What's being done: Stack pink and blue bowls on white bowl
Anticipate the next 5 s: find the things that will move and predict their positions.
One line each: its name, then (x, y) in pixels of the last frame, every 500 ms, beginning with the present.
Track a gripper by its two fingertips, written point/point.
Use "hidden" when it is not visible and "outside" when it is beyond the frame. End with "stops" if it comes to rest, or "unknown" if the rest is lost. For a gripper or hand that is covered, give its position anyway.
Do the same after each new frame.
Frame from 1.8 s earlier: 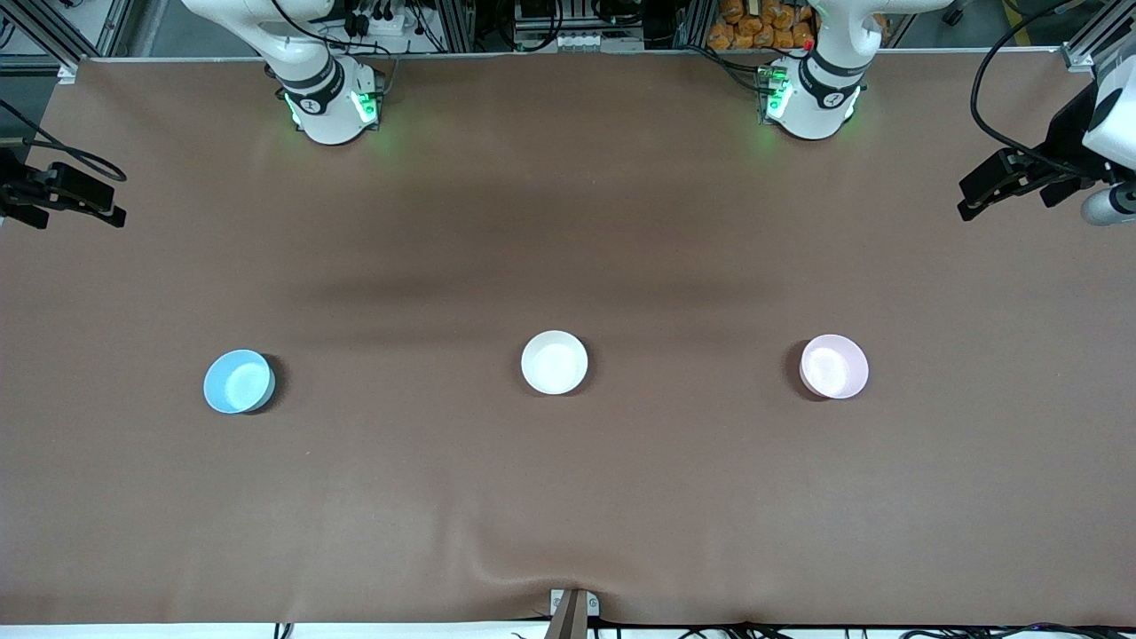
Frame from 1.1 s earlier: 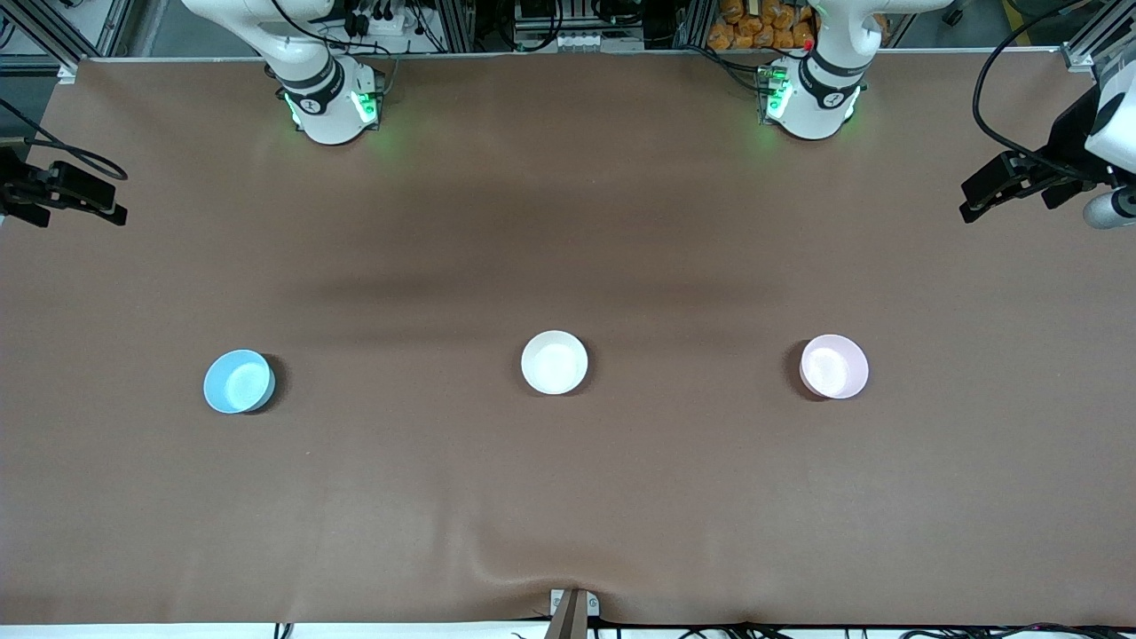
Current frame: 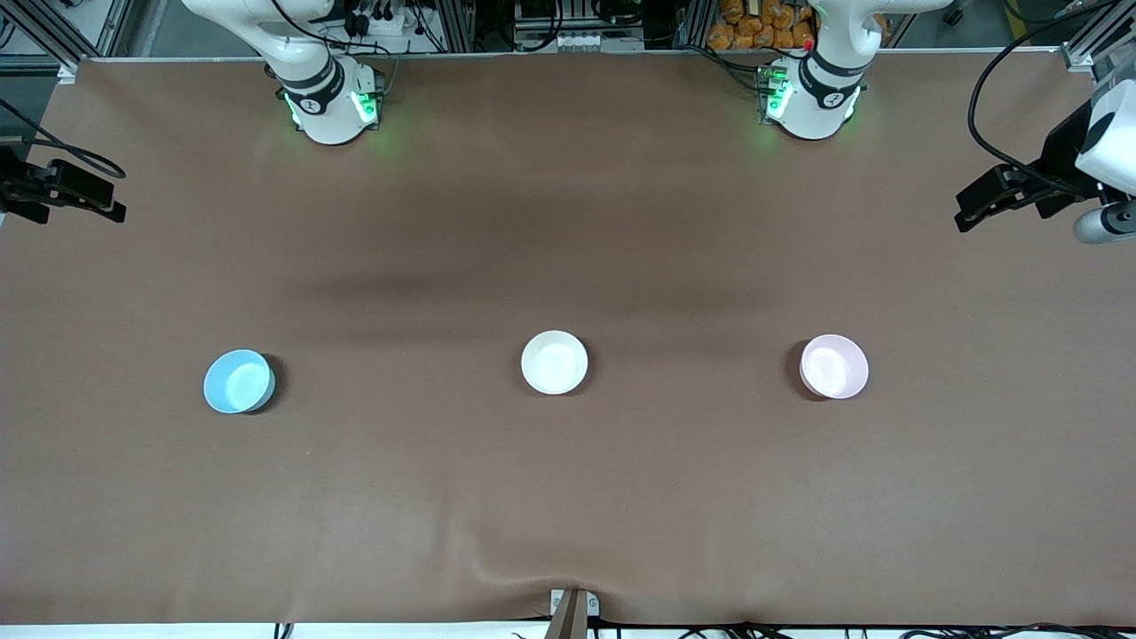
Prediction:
pink bowl: (834, 366) (834, 366) (834, 366) (834, 366) (834, 366) (834, 366) (834, 366) (834, 366) (834, 366) (833, 368) (807, 378)
robot's left gripper: (963, 225)/(1037, 211) (961, 231)/(1035, 218) (959, 237)/(1032, 224) (934, 264)/(1002, 252) (895, 297)/(955, 286) (877, 325)/(931, 314) (866, 357)/(913, 344) (854, 365)/(896, 353) (850, 365)/(879, 357) (860, 364)/(862, 363) (835, 373)/(836, 373)
robot's right gripper: (51, 217)/(121, 215) (63, 218)/(134, 214) (64, 218)/(135, 214) (62, 218)/(133, 215) (61, 218)/(133, 215) (60, 223)/(133, 219) (48, 245)/(122, 243) (75, 258)/(145, 256) (96, 282)/(164, 280) (126, 305)/(190, 303) (140, 334)/(207, 327)

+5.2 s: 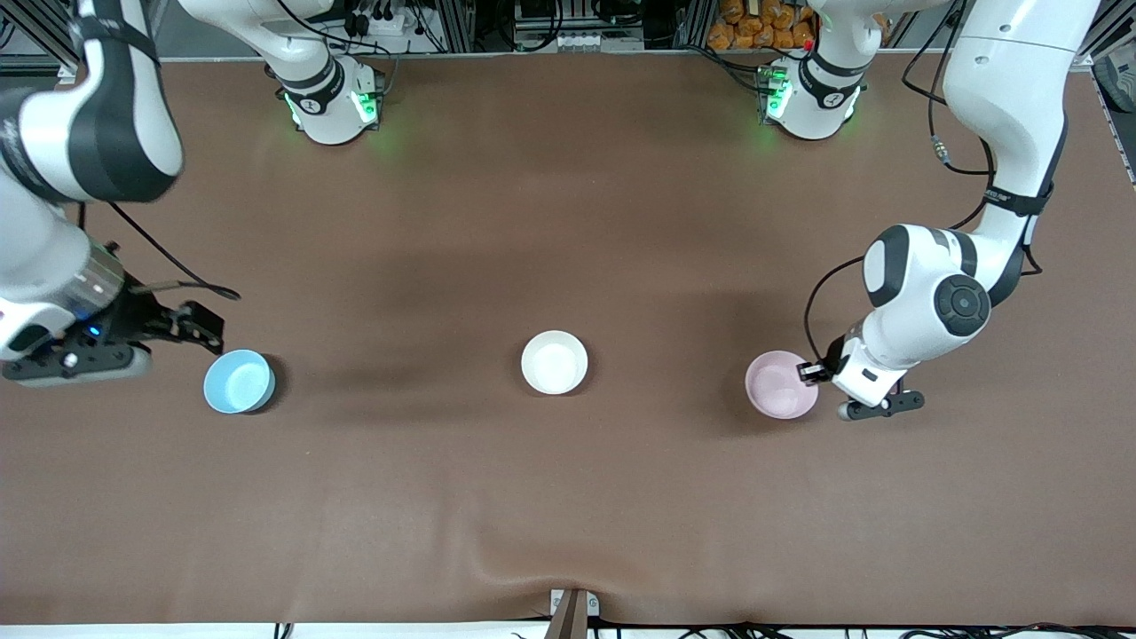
pink bowl: (781, 385) (730, 381) (677, 377) (614, 366) (561, 348) (552, 353) stops
blue bowl: (240, 382) (240, 382) (240, 382) (240, 382) (240, 382) (240, 382) (240, 382) (241, 382) (299, 392) (362, 404) (428, 389)
robot's left gripper: (810, 381)/(811, 380) (772, 388)/(774, 388) (707, 379)/(708, 379) (639, 363)/(640, 362) (589, 344)/(591, 343) (579, 347)/(580, 347) (581, 350)/(583, 350) (566, 357)/(594, 353) (607, 378)/(660, 369) (672, 341)/(731, 329) (785, 298)/(851, 287)
robot's right gripper: (149, 356)/(216, 348) (206, 395)/(269, 384) (190, 393)/(253, 384) (153, 371)/(208, 369) (175, 375)/(225, 371) (188, 377)/(235, 373) (190, 377)/(234, 374) (210, 380)/(222, 379) (234, 403)/(235, 402) (319, 421)/(320, 421) (431, 378)/(432, 378)

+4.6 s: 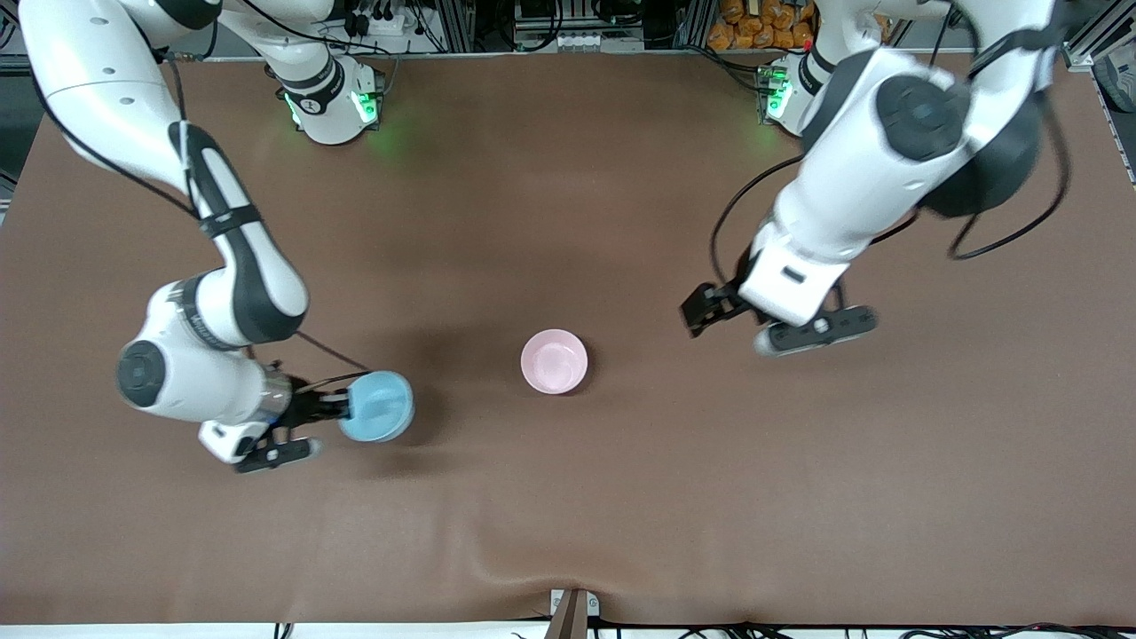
blue bowl: (376, 406) (444, 383) (512, 360) (545, 352) (547, 355) stops
robot's left gripper: (694, 331)/(754, 318) (821, 293)/(889, 283) (936, 248)/(1010, 237) (941, 234)/(1015, 224) (981, 186)/(1061, 177) (982, 178)/(1061, 169) (982, 172)/(1062, 163) (986, 164)/(1066, 155) (969, 173)/(1048, 166) (962, 179)/(1039, 171) (958, 178)/(1035, 171)
robot's right gripper: (345, 414)/(346, 414) (457, 366)/(459, 366) (508, 346)/(509, 346) (518, 347)/(519, 347) (521, 347)/(522, 348) (514, 349)/(523, 351) (494, 348)/(536, 357) (443, 367)/(491, 377) (266, 362)/(321, 361) (150, 294)/(213, 293) (81, 251)/(146, 257)

